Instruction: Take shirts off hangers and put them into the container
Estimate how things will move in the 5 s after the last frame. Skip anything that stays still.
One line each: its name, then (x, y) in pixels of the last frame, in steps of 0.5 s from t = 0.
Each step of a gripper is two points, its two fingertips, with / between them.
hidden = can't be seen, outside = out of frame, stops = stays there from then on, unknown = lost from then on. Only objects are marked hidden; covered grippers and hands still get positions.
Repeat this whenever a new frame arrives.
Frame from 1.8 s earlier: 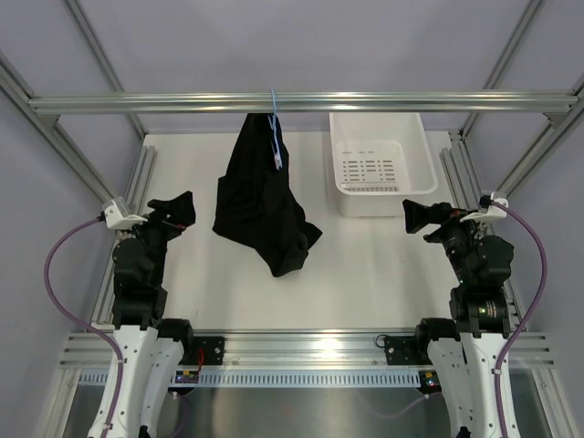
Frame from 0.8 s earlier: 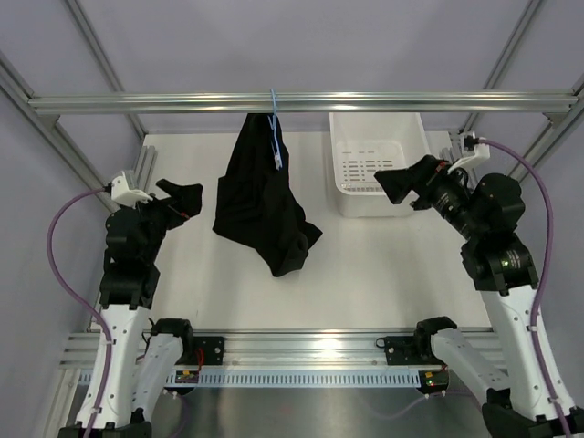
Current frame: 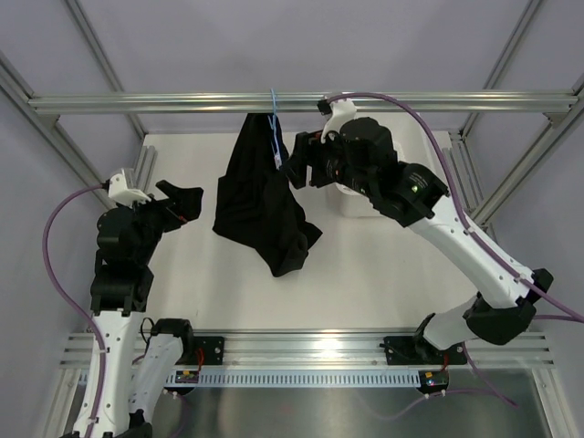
black shirt: (263, 203) (263, 203) (263, 203) (262, 202) (266, 197) (273, 206) (276, 227) (275, 238) stops
light blue wire hanger: (276, 141) (276, 141) (276, 141) (273, 141) (271, 141) (266, 155) (258, 188) (253, 204) (251, 203) (249, 201) (247, 200)
robot's left gripper: (173, 199)/(200, 188) (177, 196)/(204, 187) (181, 195)/(207, 187) (184, 198)/(209, 189) (183, 193)/(210, 190) (182, 185)/(211, 186) (183, 154)/(211, 164) (220, 161)/(244, 172) (212, 167)/(237, 179) (222, 166)/(244, 180) (235, 166)/(255, 179)
robot's right gripper: (282, 167)/(307, 160) (276, 192)/(301, 182) (276, 181)/(299, 172) (284, 170)/(285, 170) (285, 169)/(285, 169) (302, 162)/(303, 161) (294, 209)/(294, 209) (280, 211)/(280, 211) (277, 207)/(278, 207) (274, 208)/(275, 208) (269, 209)/(269, 208)

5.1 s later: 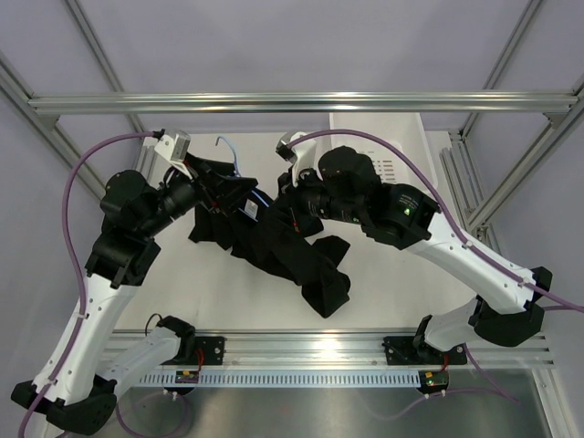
black shirt: (274, 240) (272, 238) (272, 237) (272, 237) (272, 237) (270, 236) (267, 232) (266, 230) (266, 230) (277, 226) (292, 228)
light blue wire hanger: (246, 200) (246, 197) (245, 196) (244, 196) (242, 197) (236, 194) (234, 189) (234, 186) (234, 186) (244, 184) (251, 182)
robot's left gripper: (235, 165)/(256, 179) (235, 160)/(251, 169) (242, 160)/(252, 166) (244, 160)/(248, 163) (245, 162)/(245, 163) (241, 160)/(241, 160) (241, 157)/(242, 157) (237, 149)/(237, 149) (237, 149)/(238, 150) (239, 145)/(240, 146) (242, 144)/(242, 144)
robot's right gripper: (268, 210)/(269, 209) (274, 209)/(274, 209) (274, 210)/(274, 209) (272, 210)/(273, 210) (272, 209)/(272, 208) (275, 214)/(291, 199) (337, 237)/(350, 221) (320, 249)/(332, 237) (327, 243)/(333, 236) (360, 237)/(360, 237) (406, 255)/(406, 255)

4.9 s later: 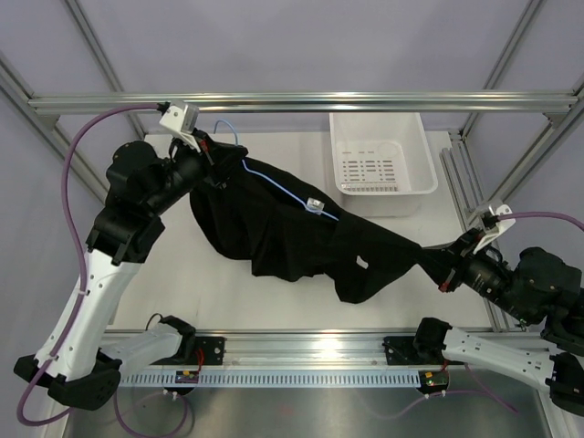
black shirt: (294, 228) (286, 228) (281, 234) (278, 240) (274, 246) (277, 249) (279, 253) (281, 257) stops
light blue wire hanger: (253, 182) (245, 182) (245, 186) (246, 191) (248, 196) (258, 211) (267, 225) (266, 217) (256, 226) (262, 259) (268, 259)
robot's left gripper: (243, 146)/(243, 147) (231, 140)/(232, 141) (238, 152)/(238, 153) (237, 150)/(237, 151) (241, 155)/(241, 156) (243, 166)/(243, 166) (251, 173)/(251, 173) (240, 162)/(241, 162) (250, 178)/(250, 179) (265, 226)/(265, 227) (267, 226)/(267, 227)
robot's right gripper: (410, 249)/(410, 249) (392, 258)/(392, 258) (333, 242)/(333, 242) (346, 240)/(346, 240) (349, 243)/(349, 243) (325, 242)/(325, 242) (322, 240)/(322, 240) (328, 237)/(328, 237) (315, 250)/(342, 243) (336, 235)/(357, 227) (294, 241)/(300, 236)

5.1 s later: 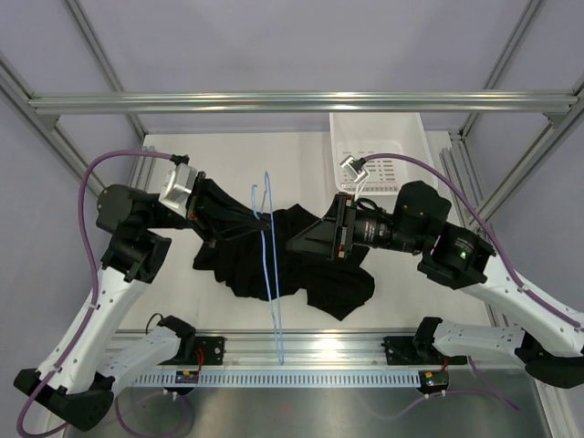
light blue wire hanger: (269, 256) (277, 242) (279, 240) (280, 239) (280, 238) (273, 223) (235, 181) (220, 154) (217, 158) (213, 159) (217, 163)
robot's left gripper: (269, 222)/(269, 223) (278, 204)/(278, 205) (278, 200)/(278, 200) (280, 198)/(280, 199) (273, 175)/(275, 218) (174, 166)/(208, 173) (118, 204)/(154, 187) (108, 212)/(144, 192) stops
robot's right gripper: (287, 243)/(292, 239) (281, 246)/(284, 243) (272, 247)/(274, 245) (273, 248)/(273, 248) (273, 249)/(273, 249) (270, 240)/(270, 240) (216, 192)/(216, 192) (210, 157)/(210, 157) (206, 162)/(206, 162) (201, 165)/(201, 165) (204, 174)/(204, 174)

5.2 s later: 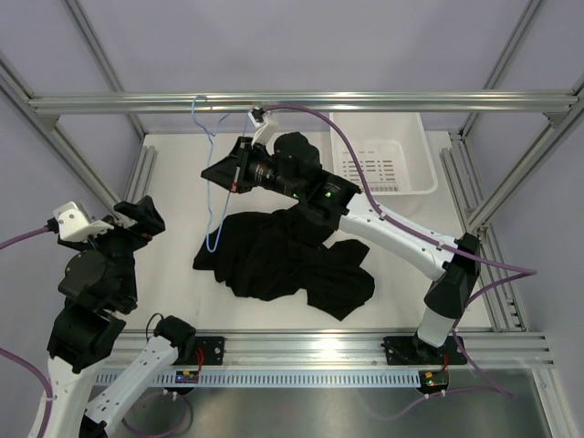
light blue wire hanger: (219, 164) (214, 173) (214, 172) (218, 161) (219, 144) (233, 146) (240, 149) (242, 151) (238, 151) (239, 152) (228, 157)
robot's left gripper: (111, 215)/(147, 196) (112, 216)/(148, 198) (113, 216)/(149, 198) (115, 216)/(150, 198) (114, 216)/(149, 198) (112, 217)/(148, 199) (113, 217)/(148, 199) (113, 218)/(148, 200) (117, 216)/(153, 200) (131, 211)/(168, 196) (144, 214)/(180, 200)
robot's right gripper: (205, 174)/(205, 174) (200, 191)/(200, 191) (199, 197)/(199, 197) (200, 182)/(200, 182) (195, 165)/(195, 165) (209, 158)/(209, 158) (214, 159)/(214, 159) (217, 161)/(217, 161) (215, 184)/(240, 183) (281, 200)/(314, 194) (302, 268)/(331, 262)

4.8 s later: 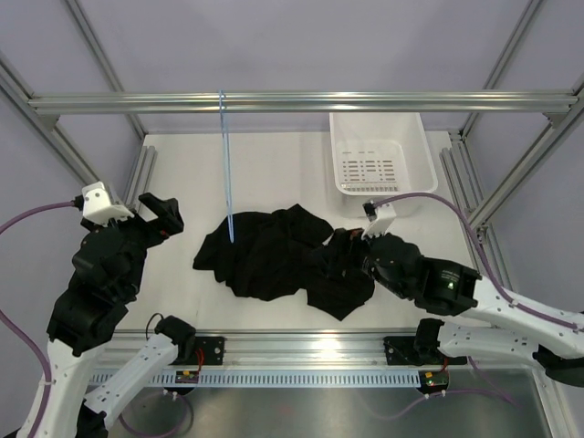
black shirt: (285, 259) (285, 259) (284, 259) (279, 256) (289, 262) (314, 253) (356, 217) (356, 216) (374, 187) (383, 185) (383, 189)
robot's left gripper: (138, 212)/(174, 199) (147, 215)/(181, 203) (147, 216)/(181, 204) (150, 215)/(184, 204) (152, 214)/(185, 203) (157, 214)/(191, 204) (169, 210)/(201, 201) (168, 210)/(200, 202) (173, 213)/(205, 204) (183, 209)/(215, 202) (183, 208)/(215, 201)
robot's right gripper: (312, 252)/(341, 246) (281, 261)/(309, 257) (257, 259)/(285, 254) (252, 256)/(279, 249) (284, 260)/(284, 260) (311, 239)/(311, 239) (379, 196)/(379, 196) (364, 170)/(364, 170) (393, 115)/(393, 115) (395, 95)/(395, 95) (387, 108)/(391, 119)

